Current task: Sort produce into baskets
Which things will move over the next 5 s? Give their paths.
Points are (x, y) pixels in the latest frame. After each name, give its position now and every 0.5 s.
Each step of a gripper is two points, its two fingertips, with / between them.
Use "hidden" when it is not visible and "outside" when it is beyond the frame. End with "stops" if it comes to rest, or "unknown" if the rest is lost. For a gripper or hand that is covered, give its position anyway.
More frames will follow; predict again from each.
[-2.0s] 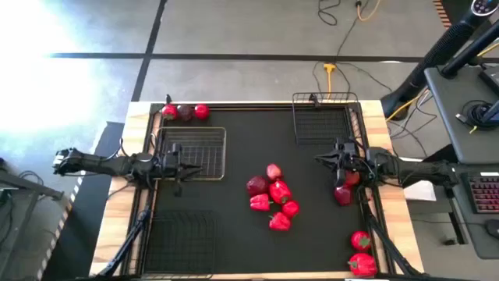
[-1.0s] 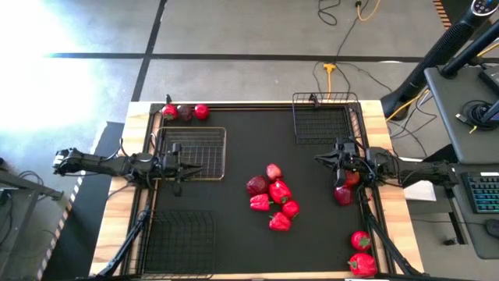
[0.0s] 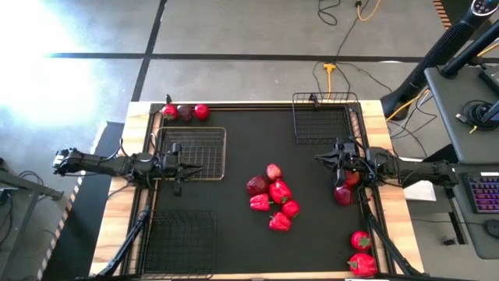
dark red apple: (343, 195) (343, 195) (343, 195) (343, 195) (343, 195) (343, 195) (343, 195) (343, 195) (342, 196) (342, 197) (320, 186)
right gripper: (314, 156)/(314, 158) (314, 155)/(314, 158) (314, 155)/(314, 157) (314, 154)/(314, 156) (312, 164)/(312, 166) (314, 173)/(314, 179) (325, 180)/(324, 195) (332, 184)/(330, 202) (337, 185)/(334, 203) (342, 187)/(338, 204) (321, 176)/(318, 194)

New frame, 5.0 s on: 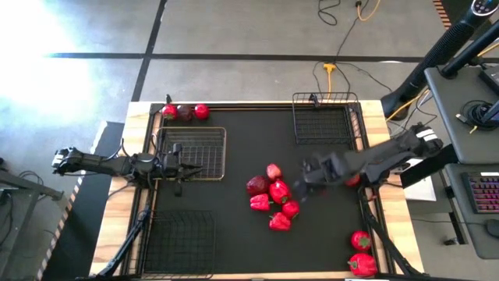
dark red apple: (320, 186) (322, 167) (324, 148) (325, 129) stops
right gripper: (321, 176)/(318, 194) (325, 159)/(318, 173) (330, 143)/(318, 151) (334, 126)/(317, 129) (327, 126)/(315, 139) (327, 151)/(320, 170) (342, 166)/(332, 185) (350, 165)/(337, 182) (356, 168)/(340, 183) (358, 173)/(340, 186) (357, 173)/(342, 187)

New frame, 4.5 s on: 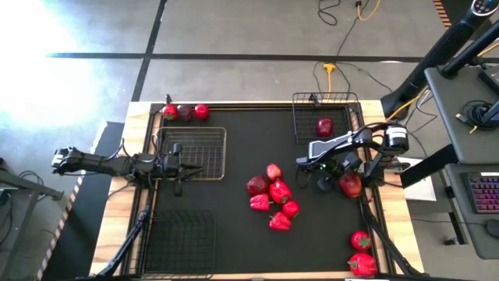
red and yellow apple: (350, 183) (350, 182) (349, 181) (341, 181) (333, 184) (330, 180) (329, 176) (326, 173) hidden (305, 174) (301, 144)
right gripper: (358, 173)/(340, 186) (357, 173)/(342, 187) (357, 173)/(343, 189) (349, 173)/(333, 187) (338, 176)/(325, 192) (334, 171)/(322, 188) (331, 168)/(321, 187) (322, 164)/(315, 185) (312, 163)/(306, 185) (308, 163)/(303, 183) (305, 134)/(301, 153)

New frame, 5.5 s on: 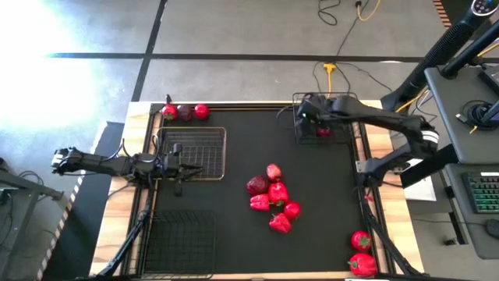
red and yellow apple: (312, 109) (323, 116) (317, 117) stops
dark red apple: (257, 186) (257, 186) (257, 186) (257, 186) (257, 186) (257, 186) (255, 184) (253, 182) (271, 143) (290, 130) (309, 128)
red bell pepper: (260, 203) (260, 203) (260, 203) (260, 203) (260, 203) (256, 210) (254, 213) stops
right gripper: (317, 104)/(307, 117) (331, 112)/(316, 121) (330, 112)/(308, 123) (297, 143)/(286, 159) (265, 173)/(264, 196) (259, 174)/(259, 197) (255, 174)/(255, 195) (252, 173)/(253, 192) (275, 133)/(269, 151) (296, 122)/(286, 138) (316, 121)/(303, 134)

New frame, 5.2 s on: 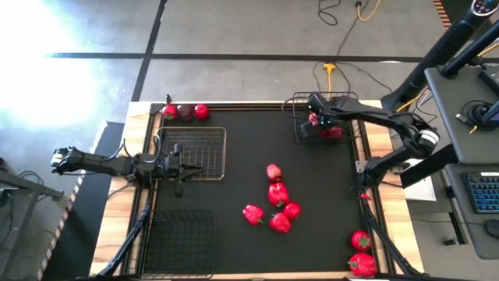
right gripper: (324, 121)/(310, 132) (314, 126)/(299, 140) (288, 141)/(281, 162) (282, 150)/(277, 170) (275, 158)/(274, 179) (272, 163)/(272, 181) (271, 163)/(271, 178) (273, 150)/(272, 165) (297, 122)/(292, 136) (323, 113)/(314, 123) (329, 114)/(318, 124)

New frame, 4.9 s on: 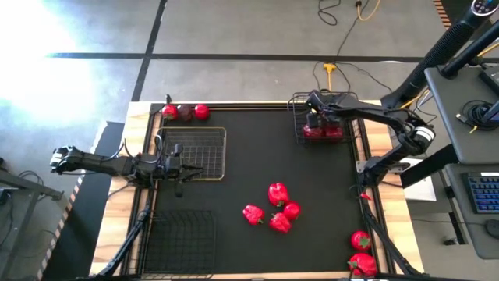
large red bell pepper: (278, 194) (278, 194) (278, 194) (278, 194) (278, 194) (278, 194) (275, 187) (273, 181) (268, 174) stops
red tomato: (292, 210) (292, 210) (292, 210) (292, 210) (292, 210) (292, 211) (287, 208) (282, 205) stops
left gripper: (203, 168)/(203, 170) (203, 168)/(203, 170) (203, 168)/(203, 170) (203, 168)/(203, 170) (203, 168)/(203, 170) (203, 168)/(203, 170) (203, 168)/(203, 170) (200, 159)/(200, 162) (205, 156)/(205, 159) (218, 155)/(218, 158) (228, 154)/(228, 158)
right gripper: (332, 114)/(321, 123) (318, 112)/(307, 125) (298, 116)/(288, 134) (269, 149)/(265, 170) (276, 180)/(280, 202) (276, 183)/(282, 204) (274, 178)/(279, 197) (271, 172)/(275, 190) (267, 165)/(271, 184) (269, 161)/(273, 182) (274, 155)/(276, 179)

